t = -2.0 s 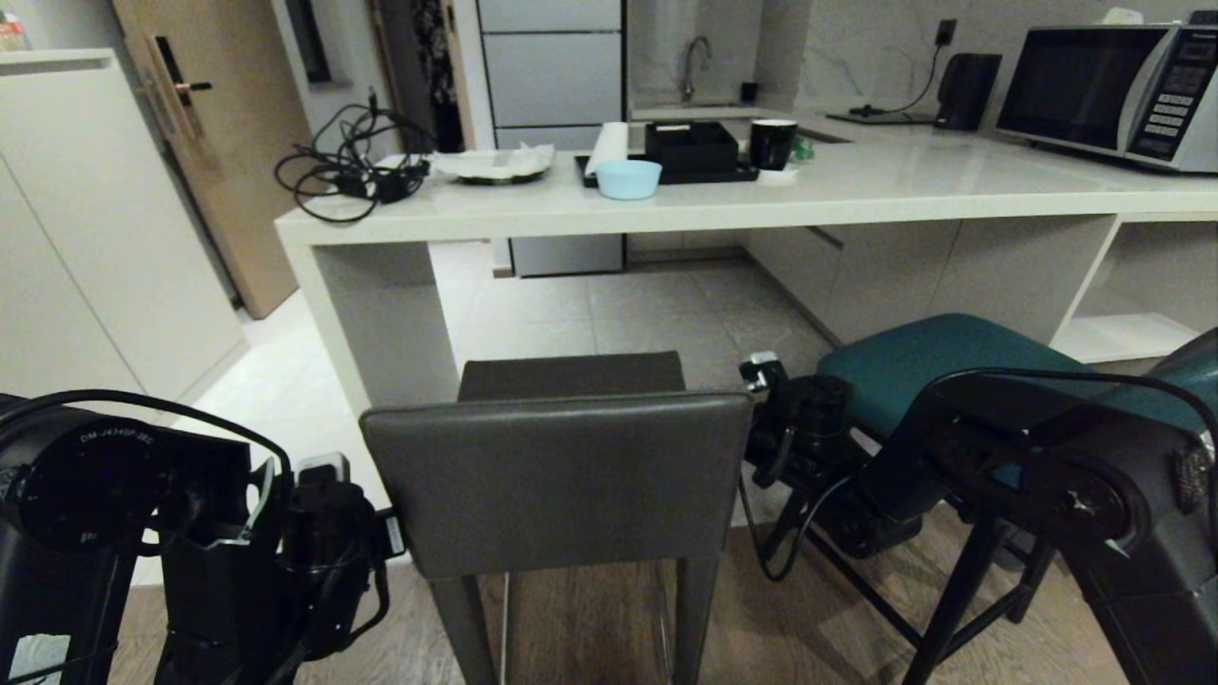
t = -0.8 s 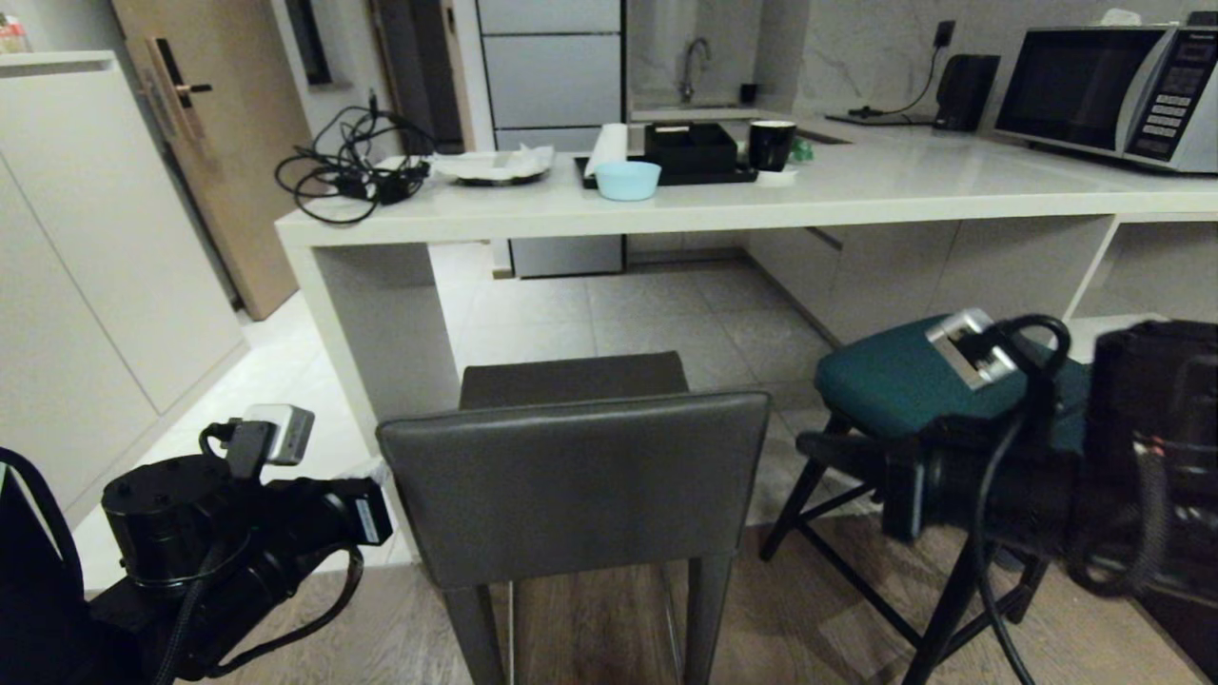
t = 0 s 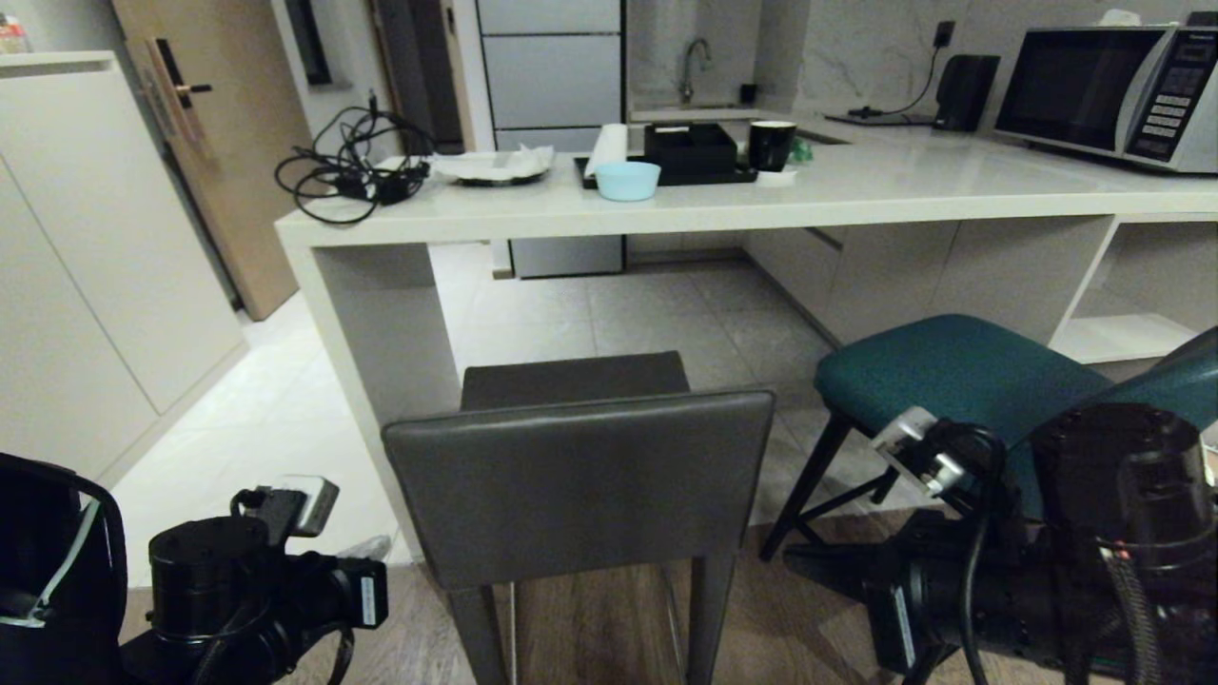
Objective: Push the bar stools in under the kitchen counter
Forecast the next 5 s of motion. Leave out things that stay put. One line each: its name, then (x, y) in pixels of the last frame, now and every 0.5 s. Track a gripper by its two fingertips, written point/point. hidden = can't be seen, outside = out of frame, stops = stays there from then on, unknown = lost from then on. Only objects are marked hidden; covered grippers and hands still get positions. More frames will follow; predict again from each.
dark grey bar stool: (579, 500) (579, 500) (580, 499) (578, 483) (576, 470) stops
teal padded bar stool: (1009, 445) (1009, 445) (1009, 445) (1009, 445) (1009, 445) (1009, 445) (1016, 455) (1032, 484) (1048, 517) (1055, 530) (1056, 533)
robot's left gripper: (387, 532)/(389, 532) (424, 540)/(426, 540) (463, 515)/(466, 515) (465, 491)/(467, 491) (469, 450)/(472, 450) (477, 435)/(479, 435) (476, 447)/(479, 447) (477, 447)/(479, 447) (476, 450)/(479, 450) (453, 470)/(455, 470) (381, 470)/(384, 470)
robot's right gripper: (789, 538)/(790, 536) (753, 501)/(755, 501) (741, 498)/(742, 498) (725, 473)/(727, 472) (728, 433)/(730, 433) (711, 447)/(712, 446) (684, 451)/(685, 451) (697, 445)/(699, 444) (699, 444)/(700, 444) (715, 458)/(716, 458) (776, 443)/(778, 443)

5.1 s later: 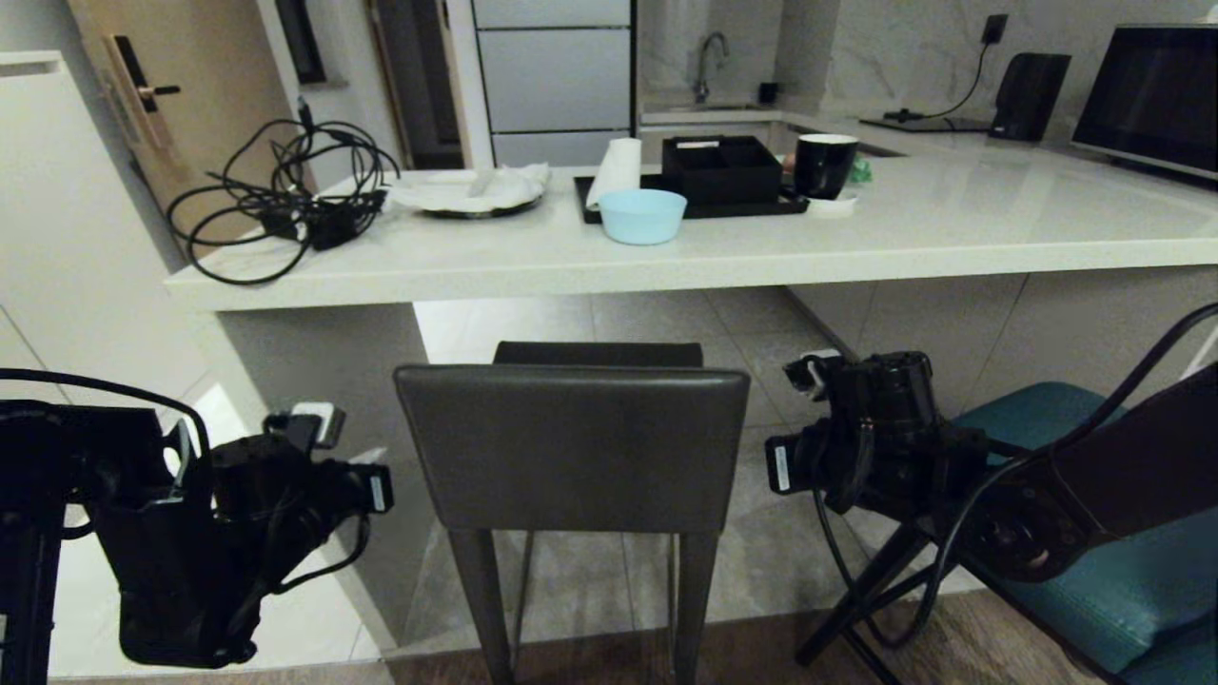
dark grey bar stool: (577, 464) (577, 464) (564, 463) (546, 464) (544, 464) (544, 464) (544, 464) (544, 464) (544, 464) (545, 455) (548, 435)
teal padded bar stool: (1056, 533) (1056, 533) (1056, 533) (1056, 533) (1056, 533) (1056, 533) (1056, 533) (1056, 533) (1056, 533) (1051, 524) (1038, 504)
robot's left gripper: (382, 444)/(385, 444) (407, 382)/(409, 383) (433, 383)/(435, 383) (393, 355)/(395, 356) (300, 351)/(302, 351) (266, 355)/(269, 355) (144, 326)/(148, 327) outside outside outside outside
robot's right gripper: (771, 432)/(772, 431) (723, 405)/(724, 404) (695, 391)/(696, 391) (688, 400)/(689, 400) (748, 358)/(749, 358) (846, 324)/(848, 324) (1202, 273)/(1205, 273) outside outside outside outside

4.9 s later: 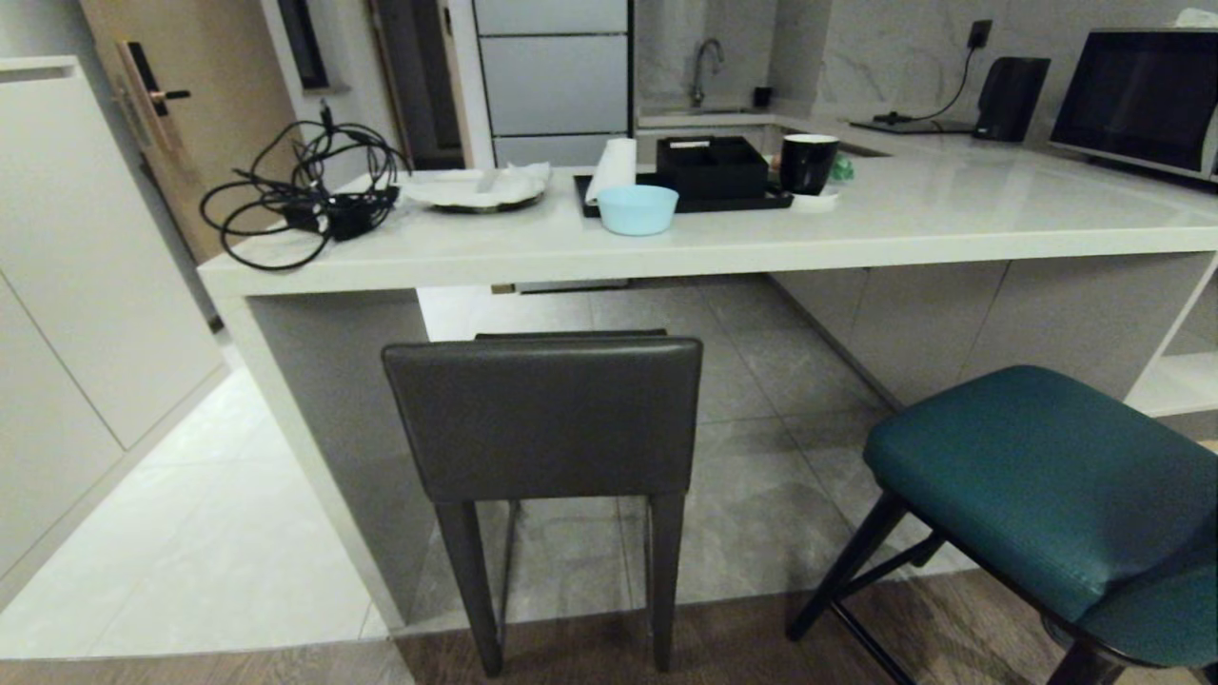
dark grey bar stool: (546, 445) (552, 414) (554, 401) (545, 401) (501, 401) (452, 401) (400, 401) (348, 401) (299, 401) (258, 403) (248, 402)
teal padded bar stool: (1045, 516) (1026, 484) (1018, 472) (1012, 472) (982, 472) (935, 472) (877, 473) (818, 474) (751, 475) (689, 477) (673, 476)

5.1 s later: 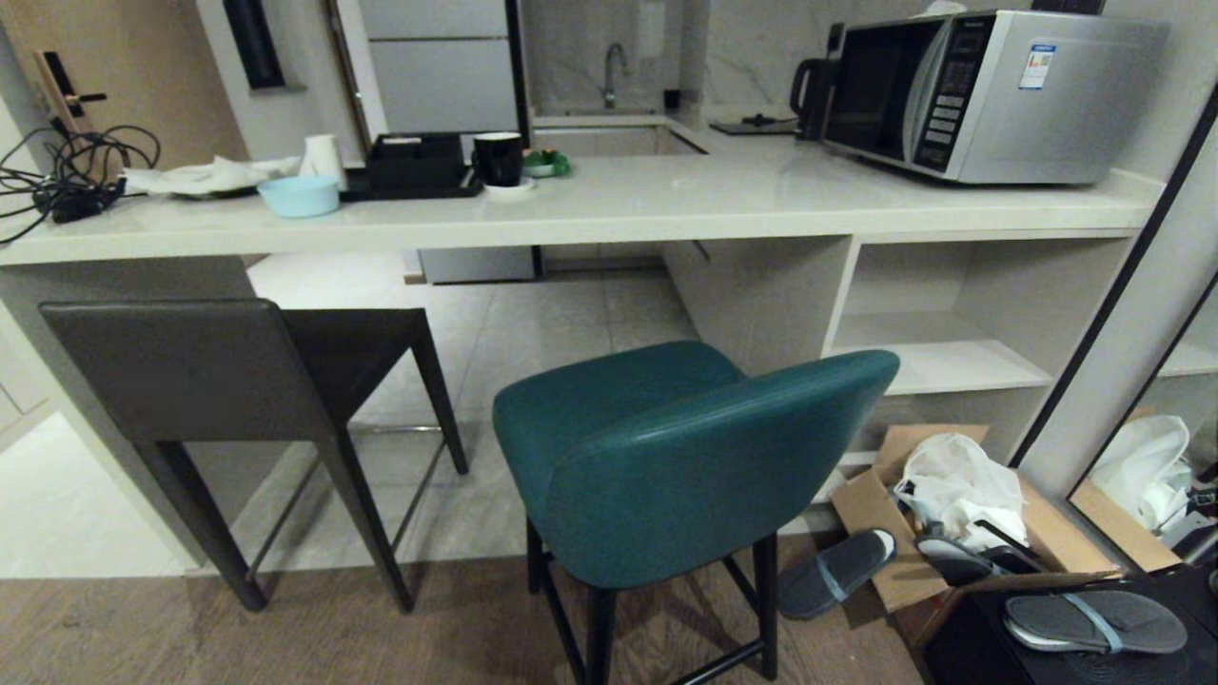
teal padded bar stool: (674, 476) (674, 476) (674, 476) (674, 476) (674, 476) (655, 474) (639, 470) (626, 465) stops
robot's left gripper: outside outside (256, 382)/(260, 382) (488, 445)/(491, 445) (522, 521)/(525, 521) (525, 509)/(528, 509) (483, 449)/(486, 449) (447, 452)/(449, 452) (438, 439)/(441, 439) (371, 427)/(374, 427) (440, 382)/(442, 382)
robot's right gripper: outside outside (1102, 338)/(1104, 338) (954, 303)/(955, 303) (902, 343)/(903, 344) (842, 350)/(844, 350) (816, 356)/(817, 356) (781, 376)/(783, 376) (797, 365)/(799, 365) stops

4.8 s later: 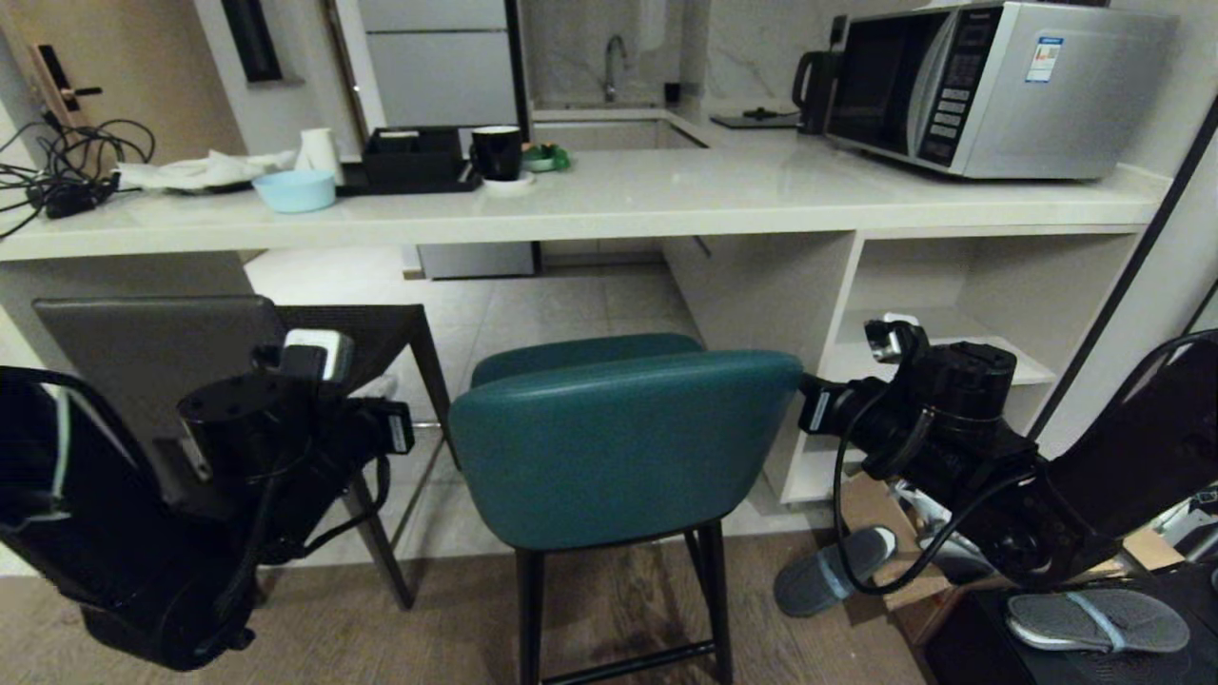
teal padded bar stool: (619, 462) (633, 455) (625, 452) (615, 449) (615, 449) (615, 440) (611, 430) stops
robot's left gripper: (393, 372)/(396, 372) (495, 412)/(498, 413) (509, 427)/(512, 427) (445, 460)/(448, 461) (452, 447)/(455, 447) (448, 397)/(450, 397) (423, 383)/(426, 383) (427, 394)/(430, 394) (480, 439)/(483, 439) (481, 425)/(484, 425) (459, 405)/(462, 405)
robot's right gripper: (797, 366)/(799, 366) (777, 364)/(779, 364) (756, 335)/(757, 335) (773, 346)/(774, 346) (774, 346)/(775, 346) (775, 344)/(776, 343) (786, 341)/(788, 341) (790, 339)/(791, 339) (801, 350)/(802, 350) stops

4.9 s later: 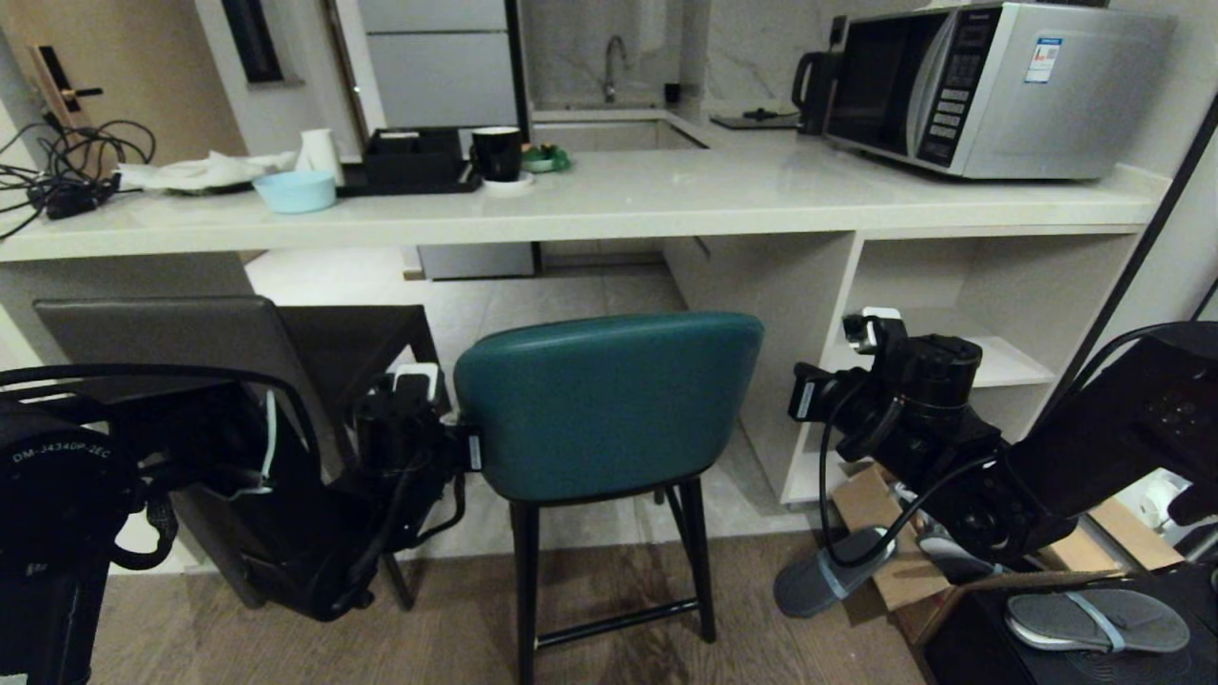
dark grey bar stool: (247, 400) (247, 400) (247, 400) (247, 400) (247, 400) (247, 400) (247, 400) (247, 400) (236, 410) (203, 436) (185, 452)
teal padded bar stool: (607, 426) (607, 426) (607, 426) (609, 414) (611, 405) (612, 402) (610, 401) (611, 400) (605, 394) stops
robot's left gripper: (459, 409)/(461, 409) (448, 427)/(450, 427) (492, 423)/(495, 423) (486, 407)/(489, 407) (484, 388)/(486, 388) (478, 376)/(480, 376) (478, 378)/(480, 378) (482, 373)/(484, 374) (501, 382)/(503, 382) (506, 371)/(509, 371) (503, 388)/(505, 388)
robot's right gripper: (798, 355)/(799, 355) (797, 357)/(798, 357) (797, 362)/(798, 362) (796, 361)/(797, 361) (796, 362)/(797, 362) (776, 354)/(777, 354) (762, 348)/(764, 348) (717, 358)/(718, 358) (695, 355)/(697, 355) (689, 355)/(691, 355) (711, 359)/(712, 359)

